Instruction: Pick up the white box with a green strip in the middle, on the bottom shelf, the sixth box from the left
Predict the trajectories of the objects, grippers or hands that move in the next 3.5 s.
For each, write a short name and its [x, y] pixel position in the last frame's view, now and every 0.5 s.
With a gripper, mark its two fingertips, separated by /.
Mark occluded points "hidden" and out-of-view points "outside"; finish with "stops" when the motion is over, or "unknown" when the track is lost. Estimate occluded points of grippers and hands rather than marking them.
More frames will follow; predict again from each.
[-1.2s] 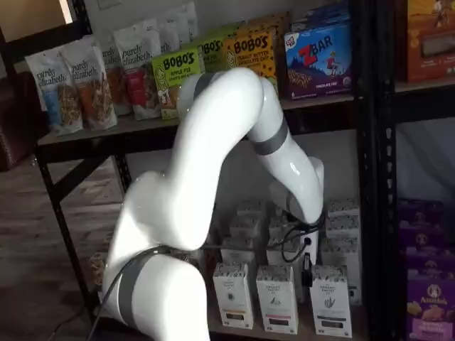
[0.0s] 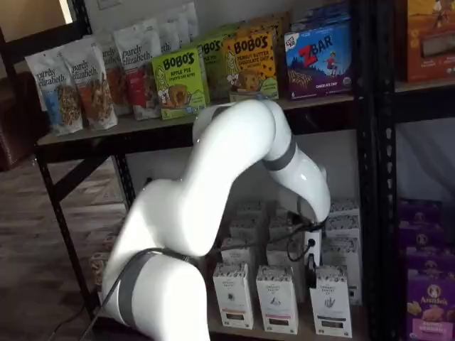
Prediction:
white box with green strip: [331, 301] [331, 301] [331, 301] [331, 301] [330, 301] [329, 302] [321, 307] [310, 313]
gripper: [311, 284]/[312, 263] [315, 289]/[316, 269] [317, 292]/[318, 272] [317, 293]/[318, 275] [317, 292]/[317, 275] [316, 290]/[317, 278] [306, 296]/[307, 283] [292, 300]/[293, 286]

